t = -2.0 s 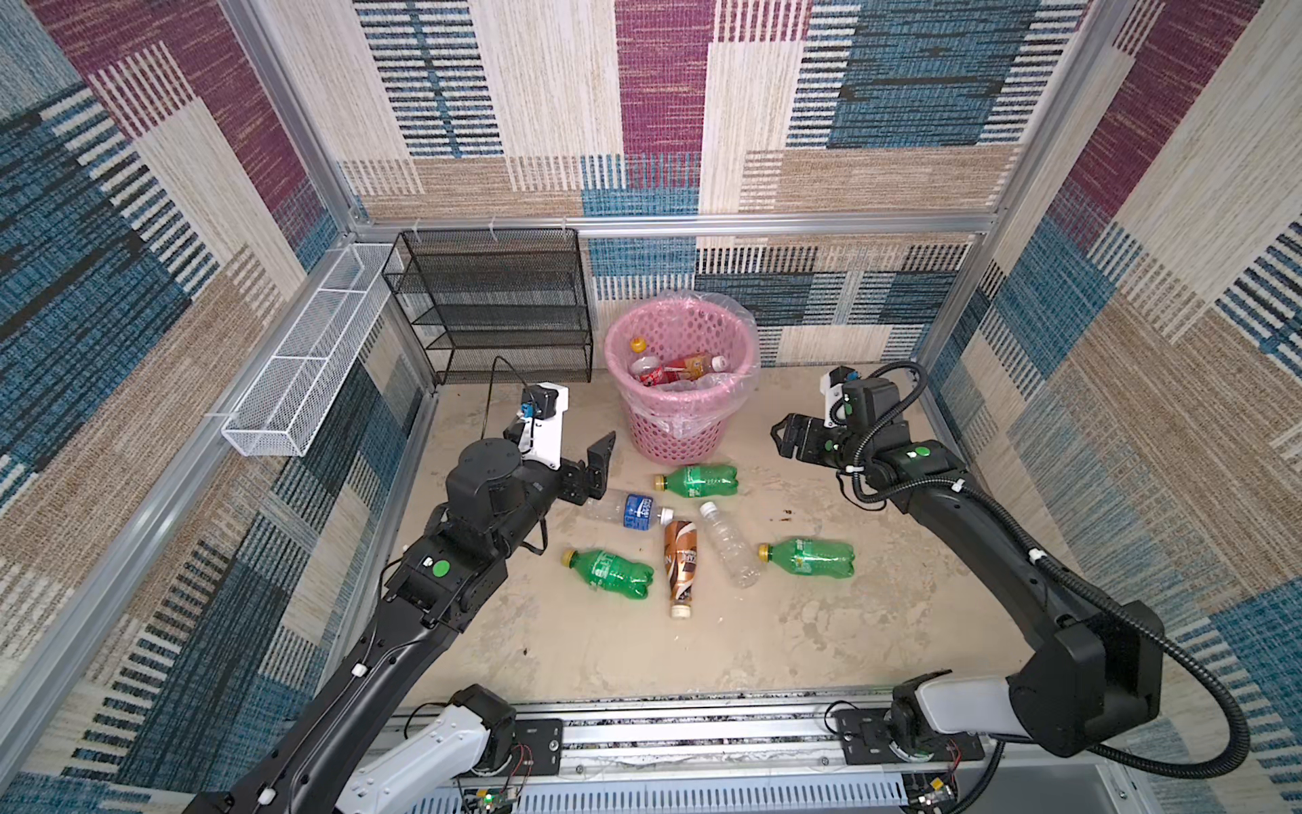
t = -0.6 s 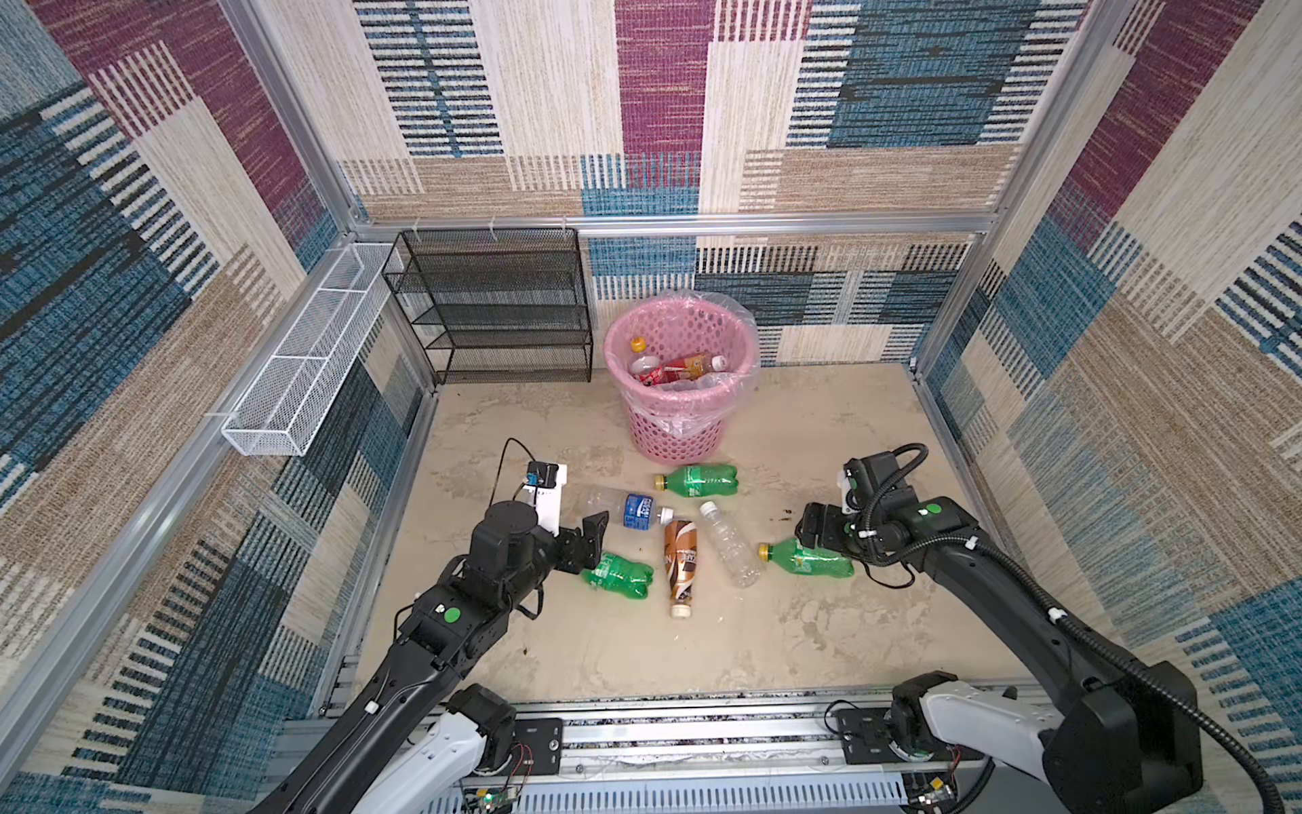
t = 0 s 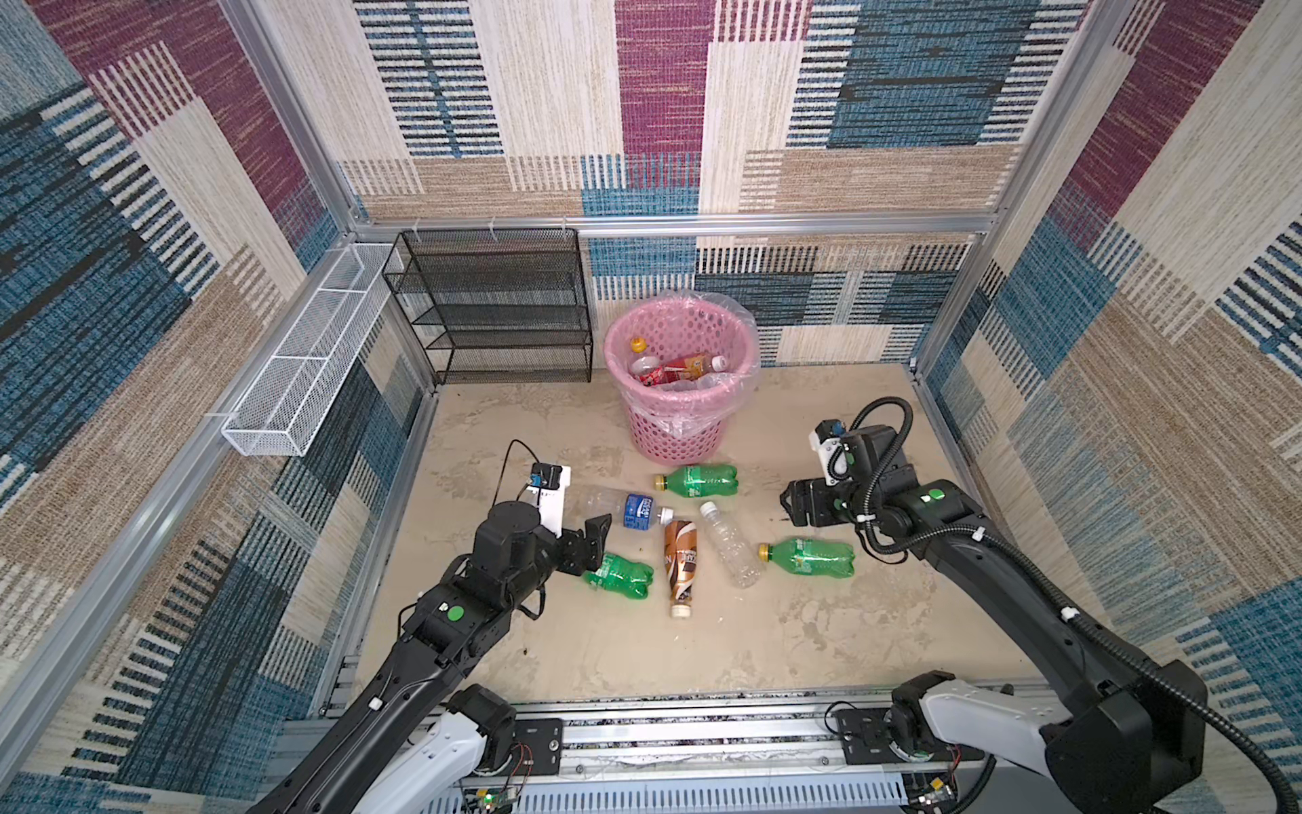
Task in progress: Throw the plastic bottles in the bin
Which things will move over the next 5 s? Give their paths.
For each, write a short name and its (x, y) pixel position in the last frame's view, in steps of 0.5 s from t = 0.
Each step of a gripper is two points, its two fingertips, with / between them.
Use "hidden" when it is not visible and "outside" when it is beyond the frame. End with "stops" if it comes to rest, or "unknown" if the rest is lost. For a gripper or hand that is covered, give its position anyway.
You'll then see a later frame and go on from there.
green bottle with yellow cap: (810, 556) (810, 556) (810, 556) (808, 552) (805, 547) (804, 542) (804, 534) (780, 383) hidden hidden hidden
left gripper: (610, 515)/(600, 566) (611, 517)/(600, 568) (612, 519)/(600, 569) (612, 519)/(600, 570) (612, 519)/(600, 570) (612, 519)/(600, 570) (612, 519)/(600, 570) (615, 508)/(603, 559) (608, 497)/(596, 549) (599, 510)/(595, 558) (594, 535)/(604, 576)
right gripper: (781, 492)/(791, 523) (783, 520)/(801, 551) (785, 548)/(810, 578) (785, 550)/(818, 568) (784, 545)/(826, 547) (784, 540)/(830, 533) (786, 533)/(822, 540) (762, 380)/(781, 413) (763, 300)/(764, 344) (767, 377)/(771, 415) (755, 486)/(773, 517)

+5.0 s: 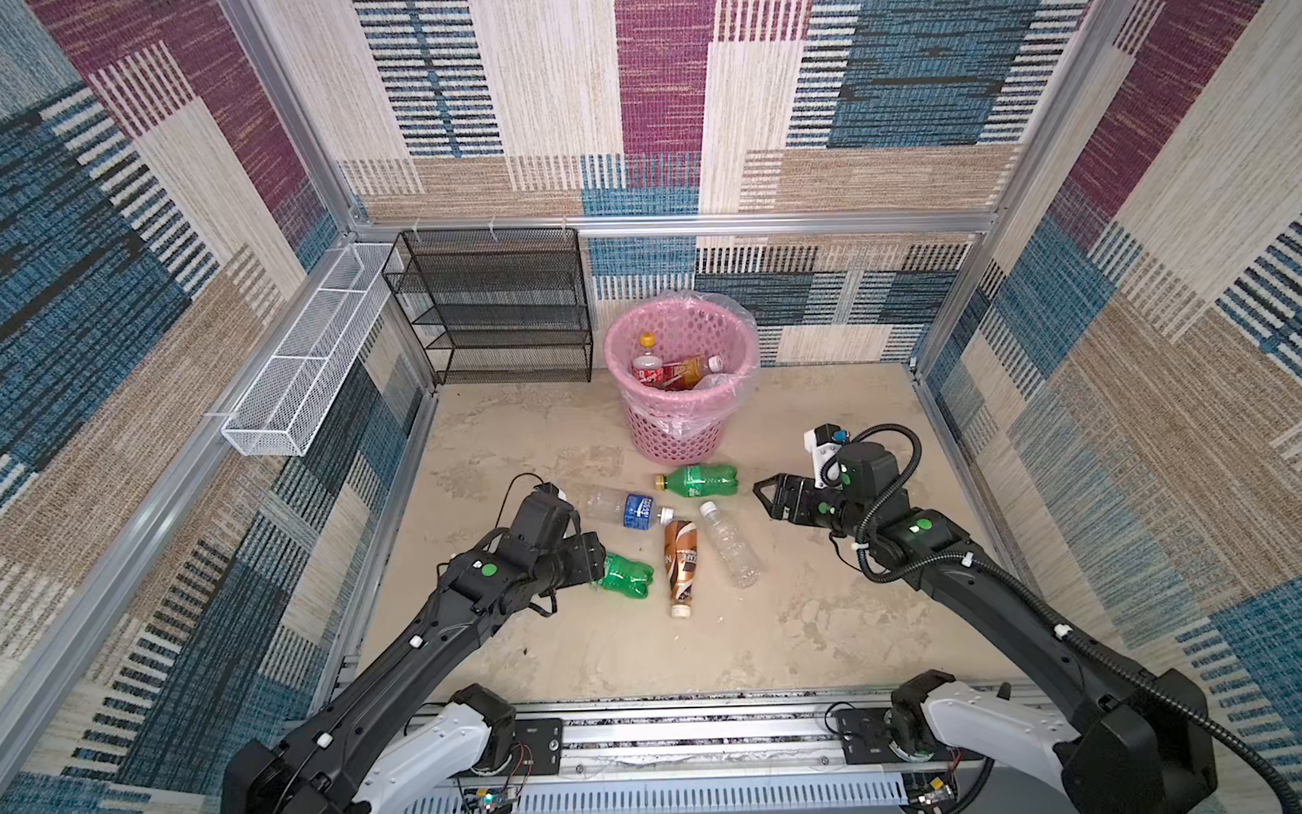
green bottle with yellow cap: (610, 572) (610, 572) (610, 572) (610, 572) (608, 575) (606, 578) (612, 557) (649, 440) (686, 324) (671, 368) (671, 368)
left gripper: (594, 535)/(604, 576) (584, 554)/(604, 584) (606, 564)/(590, 608) (614, 549)/(594, 600) (614, 554)/(593, 601) (613, 558)/(591, 602) (614, 529)/(593, 571) (625, 364)/(608, 416) (635, 199)/(622, 260) (621, 405)/(614, 444) (614, 490)/(608, 521)
right gripper: (755, 486)/(773, 517) (751, 495)/(771, 525) (749, 503)/(769, 533) (749, 501)/(769, 531) (749, 500)/(769, 531) (749, 499)/(769, 531) (749, 497)/(770, 530) (753, 492)/(773, 526) (757, 486)/(777, 521) (755, 505)/(775, 535) (724, 551)/(743, 578)

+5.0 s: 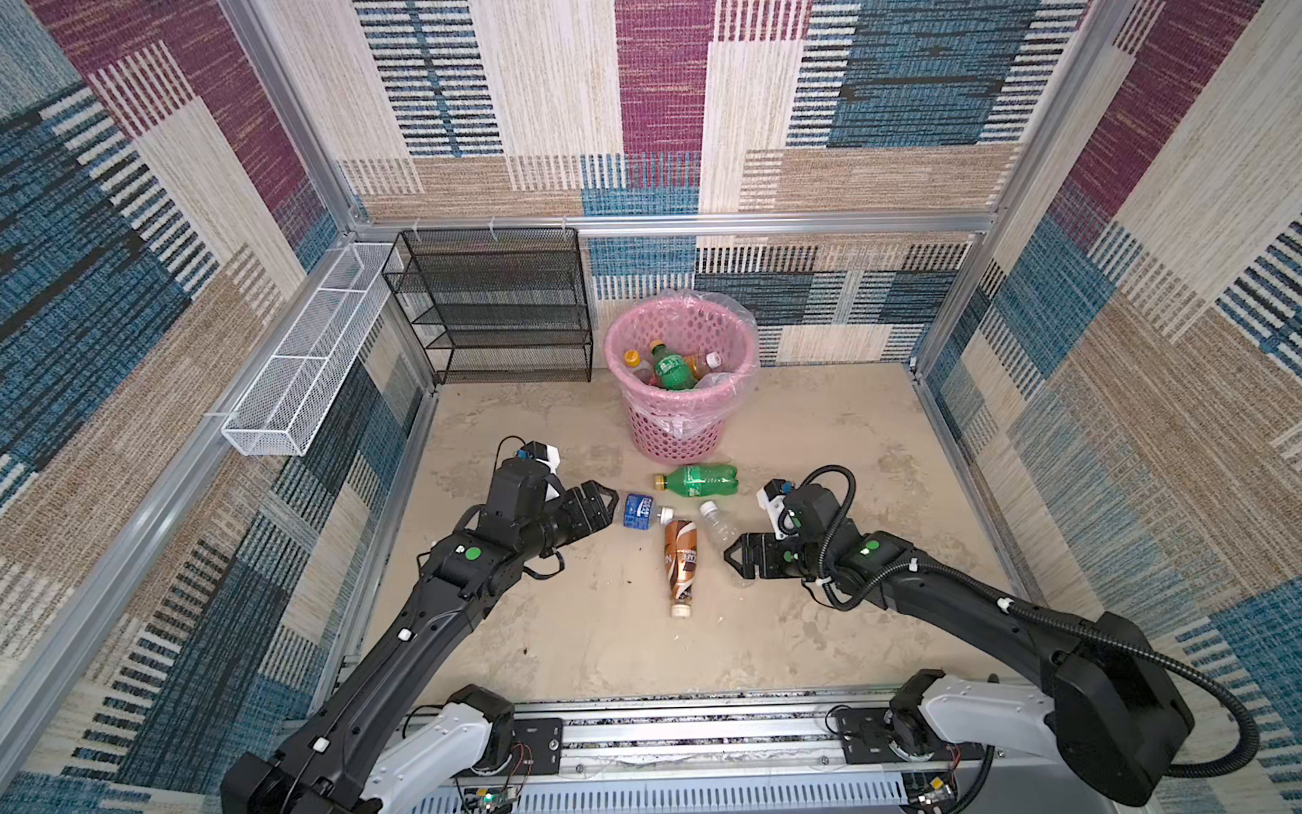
clear bottle with white cap: (730, 545) (730, 545) (730, 545) (732, 546) (743, 546) (739, 475) (698, 301) hidden hidden hidden hidden
left gripper: (614, 490)/(608, 521) (614, 508)/(607, 537) (614, 519)/(606, 547) (614, 519)/(606, 547) (615, 518)/(607, 547) (616, 513)/(608, 542) (614, 505)/(605, 535) (609, 515)/(601, 545) (616, 521)/(609, 552) (640, 521)/(635, 553) (664, 523)/(663, 558)
right gripper: (724, 551)/(743, 578) (724, 545)/(736, 574) (725, 543)/(733, 573) (728, 547)/(737, 578) (738, 552)/(750, 583) (731, 482)/(746, 517) (701, 309)/(717, 356) (727, 431)/(742, 469) (741, 512)/(756, 544) (738, 530)/(755, 560) (741, 540)/(760, 569)

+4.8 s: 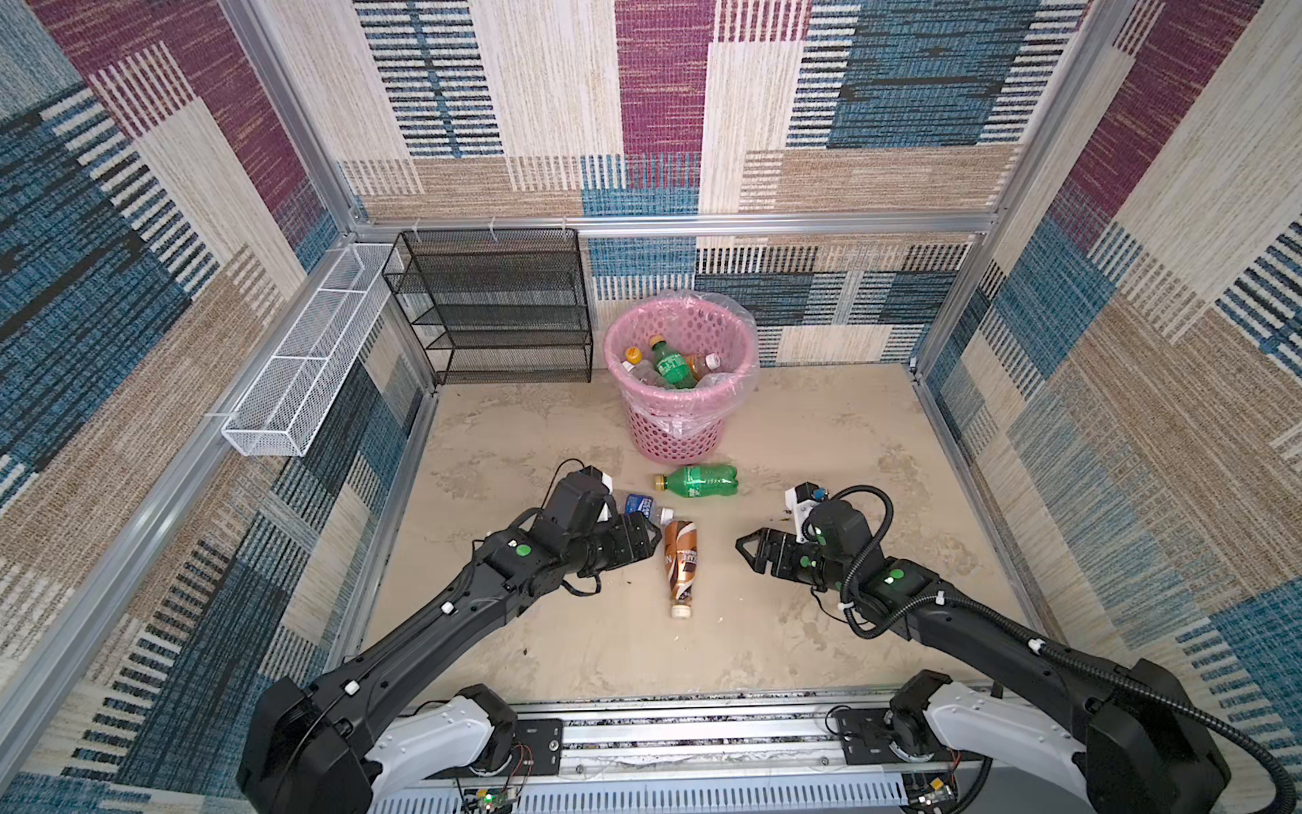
brown labelled bottle: (680, 562) (680, 562) (684, 563) (689, 564) (687, 566) (686, 568) (701, 376) (705, 339) (707, 352) stops
left gripper: (655, 521)/(651, 554) (677, 527)/(680, 564) (693, 532)/(697, 570) (703, 535)/(703, 572) (696, 535)/(699, 572) (690, 535)/(696, 572) (713, 359)/(711, 397) (656, 281)/(653, 333) (608, 348)/(598, 416) (609, 464)/(601, 508) (601, 500)/(595, 538)
right gripper: (736, 541)/(755, 570) (748, 538)/(768, 568) (754, 538)/(775, 569) (757, 539)/(777, 570) (756, 539)/(776, 570) (755, 539)/(775, 570) (753, 524)/(773, 555) (756, 518)/(776, 549) (745, 512)/(762, 540) (725, 492)/(739, 520) (713, 494)/(728, 520)

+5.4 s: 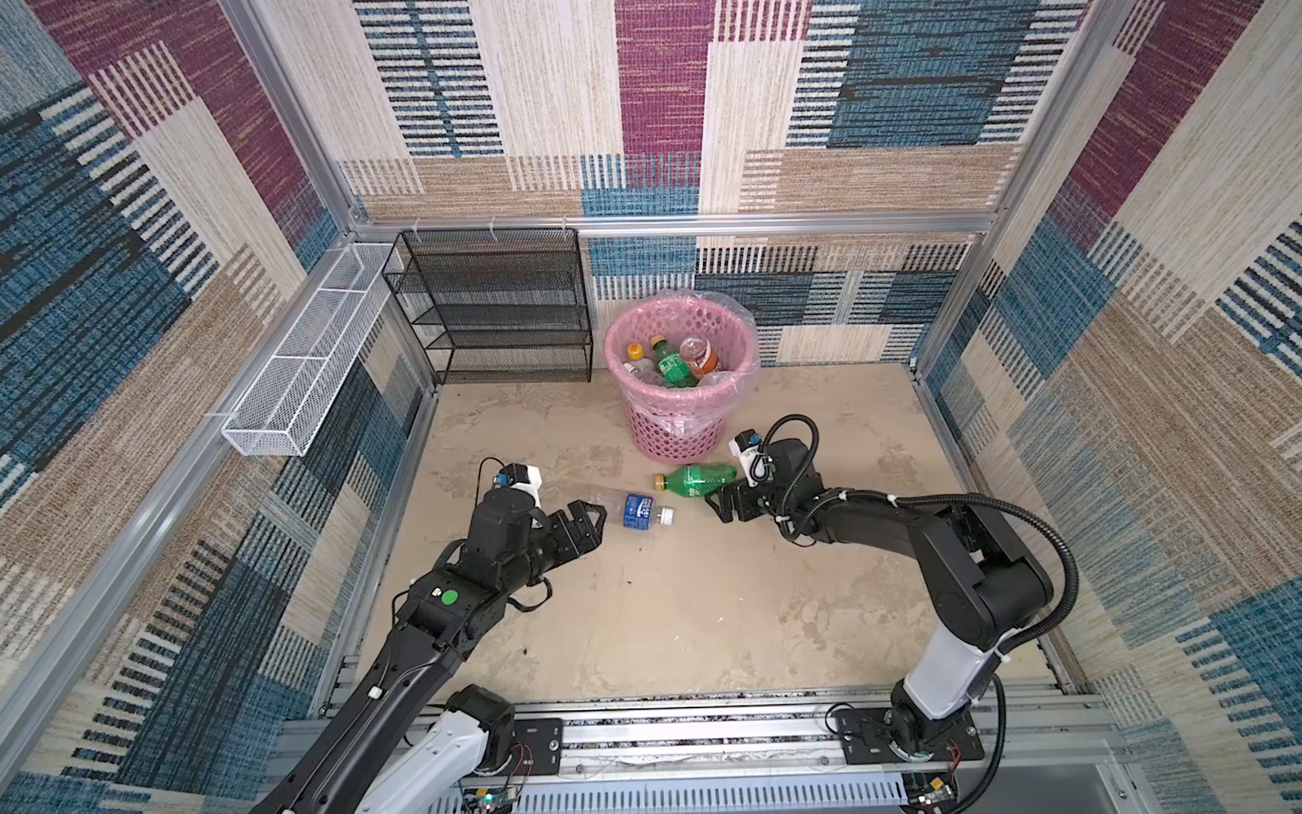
green bottle with yellow cap: (698, 480) (698, 480) (698, 480) (692, 493) (686, 499) (687, 501) (692, 505) (702, 503) (732, 472) (707, 387) (671, 362)
right gripper: (706, 497)/(724, 521) (706, 497)/(724, 521) (700, 478)/(718, 503) (691, 512)/(717, 535) (686, 514)/(711, 538) (688, 511)/(710, 535) (692, 518)/(713, 541) (701, 518)/(722, 543) (726, 496)/(750, 530) (725, 356)/(744, 405) (751, 358)/(769, 411)

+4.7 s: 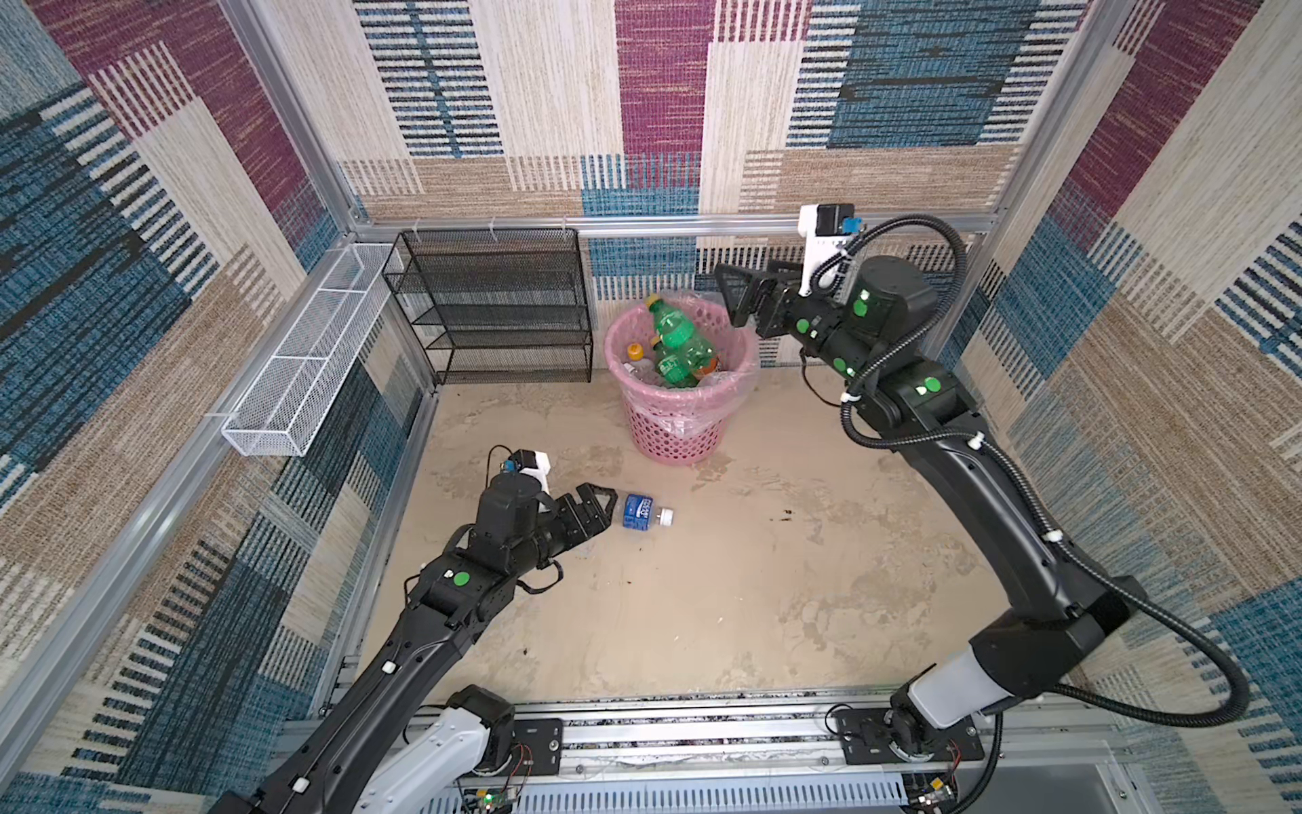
green bottle with yellow cap: (681, 338) (671, 363) stops
clear bottle with blue label: (625, 509) (625, 509) (625, 509) (625, 509) (625, 509) (625, 511) (623, 512) (620, 508) (619, 473) (633, 415) (665, 391)
left gripper: (614, 490)/(606, 525) (611, 501)/(605, 534) (614, 504)/(606, 534) (616, 496)/(603, 533) (622, 483)/(606, 538) (629, 488)/(614, 541) (629, 492)/(615, 543) (624, 493)/(607, 538) (623, 460)/(605, 501) (616, 414)/(605, 452) (595, 415)/(590, 453)
right gripper: (718, 269)/(732, 326) (751, 415)/(768, 462) (749, 505)/(765, 540) (748, 512)/(764, 547) (751, 516)/(767, 552) (753, 519)/(770, 556) (755, 520)/(771, 557) (753, 519)/(770, 556) (749, 517)/(767, 554) (751, 510)/(768, 547) (761, 500)/(775, 535)

